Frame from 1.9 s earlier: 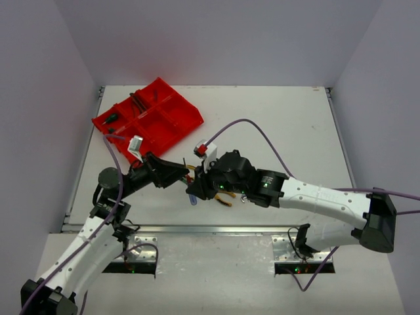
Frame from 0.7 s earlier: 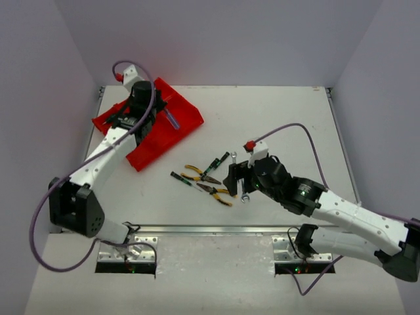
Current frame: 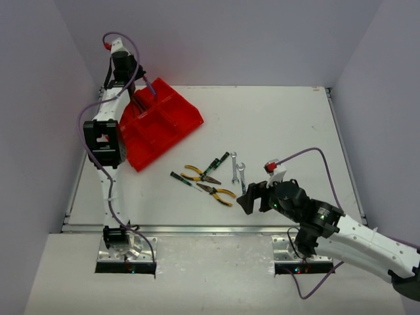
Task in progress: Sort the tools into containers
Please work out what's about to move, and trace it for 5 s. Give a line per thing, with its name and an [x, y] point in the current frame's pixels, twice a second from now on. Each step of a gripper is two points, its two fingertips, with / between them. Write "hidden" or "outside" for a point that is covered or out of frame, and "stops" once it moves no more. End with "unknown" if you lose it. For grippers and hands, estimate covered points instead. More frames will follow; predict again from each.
blue-handled screwdriver: [147, 83] [153, 89] [155, 92] stops
robot's left gripper: [139, 65]/[139, 65] [145, 70]/[145, 70] [158, 74]/[177, 73] [135, 89]/[156, 80] [134, 146]/[157, 143] [134, 152]/[157, 150] [135, 152]/[158, 150] [135, 151]/[158, 150] [150, 155]/[169, 154] [176, 166]/[188, 164] [205, 165]/[217, 163]
robot's right gripper: [237, 199]/[256, 192] [234, 200]/[254, 193] [234, 198]/[255, 191] [236, 180]/[253, 178] [242, 186]/[248, 185] [241, 185]/[246, 185] [240, 182]/[245, 181] [242, 180]/[243, 180] [248, 183]/[248, 183] [248, 181]/[249, 181] [238, 175]/[238, 175]

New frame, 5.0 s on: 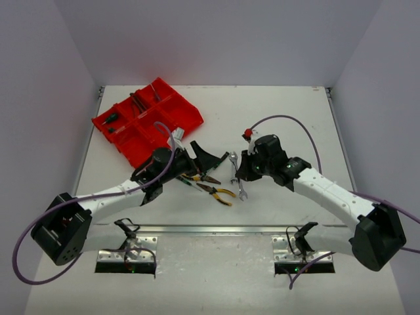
larger silver wrench: [238, 177] [236, 176] [236, 173] [188, 110] [181, 109] [179, 111] stops
robot's left gripper: [208, 163]/[221, 161] [233, 159]/[239, 159] [237, 154]/[237, 154] [173, 88]/[174, 88] [175, 85]/[175, 85] [164, 89]/[184, 87] [124, 114]/[147, 109] [139, 156]/[161, 153] [142, 154]/[164, 153] [187, 164]/[200, 161] [227, 149]/[237, 148]
robot's right gripper: [237, 175]/[238, 175] [232, 173]/[232, 173] [230, 173]/[239, 169] [242, 174]/[262, 169] [242, 182]/[262, 177] [239, 178]/[259, 175] [233, 171]/[250, 171] [231, 166]/[238, 166] [238, 171]/[238, 171] [238, 164]/[239, 164] [231, 161]/[231, 161]

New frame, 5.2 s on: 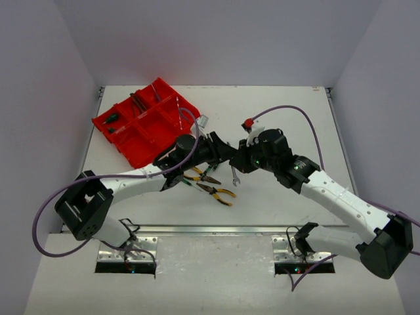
smaller silver wrench: [233, 164] [215, 122] [177, 107] [178, 110] stops
black and green precision screwdriver: [217, 165] [217, 165] [217, 165] [217, 165] [217, 165] [217, 165] [217, 165] [222, 166] [230, 165] [228, 166] [224, 167]
robot's left gripper: [235, 152]/[238, 151] [218, 114]/[218, 114] [175, 90]/[175, 90] [166, 95]/[185, 94] [120, 97]/[144, 87] [126, 157]/[149, 153] [127, 155]/[150, 152] [129, 155]/[152, 152] [129, 155]/[152, 152] [164, 152]/[181, 155] [209, 164]/[216, 175]
robot's right gripper: [231, 161]/[231, 161] [232, 163]/[253, 158] [247, 174]/[269, 169] [243, 177]/[264, 171] [225, 175]/[246, 170] [213, 158]/[234, 160] [219, 155]/[232, 158] [225, 155]/[229, 156] [236, 156]/[237, 156] [224, 145]/[225, 145] [219, 147]/[220, 146]

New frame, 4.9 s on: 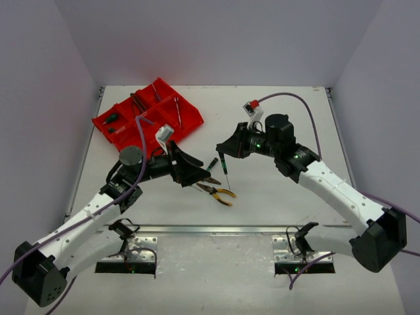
black and green precision screwdriver: [224, 167] [222, 165] [211, 144] hidden hidden [153, 133] stops
black and green precision screwdriver: [208, 169] [208, 169] [208, 169] [208, 169] [208, 169] [208, 169] [208, 169] [208, 169] [209, 170] [212, 179] [213, 185]
robot's left gripper: [202, 161]/[209, 172] [218, 160]/[225, 168] [225, 149]/[226, 149] [156, 110]/[157, 109] [146, 110]/[148, 109] [148, 125]/[158, 122] [126, 101]/[149, 90] [126, 152]/[150, 148] [132, 152]/[155, 149] [183, 158]/[193, 161] [204, 160]/[208, 163]
robot's right gripper: [218, 147]/[219, 147] [218, 145]/[219, 144] [215, 140]/[224, 139] [238, 141]/[259, 141] [244, 150]/[265, 146] [235, 155]/[257, 152] [219, 151]/[239, 156] [206, 159]/[217, 163] [212, 164]/[214, 165] [205, 169]/[206, 168] [203, 174]/[204, 172]

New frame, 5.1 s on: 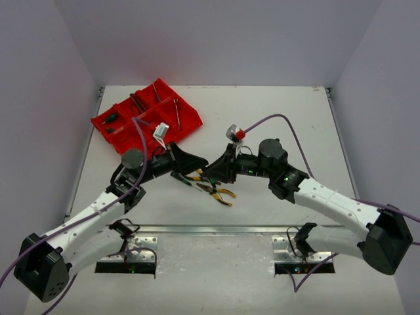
black and green precision screwdriver: [213, 184] [203, 150] hidden [152, 121] [158, 130] stops
black and green precision screwdriver: [185, 181] [185, 181] [185, 181] [185, 181] [185, 181] [185, 181] [185, 181] [186, 183] [175, 157] [164, 135] [159, 126]
robot's left gripper: [207, 160]/[207, 161] [187, 126]/[189, 125] [139, 98]/[142, 98] [144, 109]/[149, 108] [122, 101]/[146, 93] [98, 145]/[123, 135] [105, 151]/[130, 143] stops
robot's right gripper: [203, 173]/[203, 172] [207, 157]/[223, 147] [238, 164]/[258, 158] [226, 178]/[244, 170] [194, 182]/[203, 172] [173, 188]/[180, 176] [169, 177]/[173, 170] [173, 178]/[174, 177] [167, 133]/[169, 132] [159, 107]/[160, 107] [155, 106]/[156, 105]

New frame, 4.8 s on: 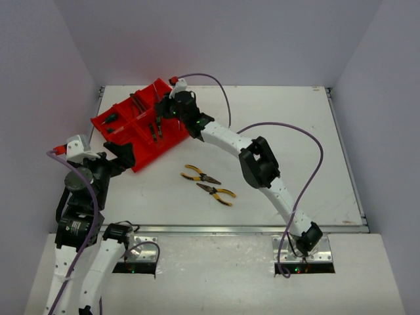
yellow-handled pliers: [217, 194] [217, 194] [217, 194] [217, 194] [217, 194] [219, 197] [212, 183] [203, 178] [193, 166] [158, 135] [133, 129]
robot's left gripper: [105, 152]/[129, 144] [106, 151]/[130, 144] [106, 151]/[130, 144] [107, 151]/[132, 144] [108, 151]/[133, 143] [116, 150]/[140, 144] [171, 171]/[183, 167] [192, 164]/[199, 164] [198, 158]/[198, 158] [139, 114]/[140, 114] [120, 111]/[121, 110]
robot's right gripper: [155, 106]/[157, 106] [148, 116]/[163, 113] [169, 116]/[189, 104] [235, 196]/[242, 189] [227, 195]/[231, 190] [230, 200]/[230, 200] [222, 189]/[222, 189] [211, 187]/[211, 187] [202, 185]/[210, 179] [221, 174]/[241, 165] [224, 183]/[242, 173]

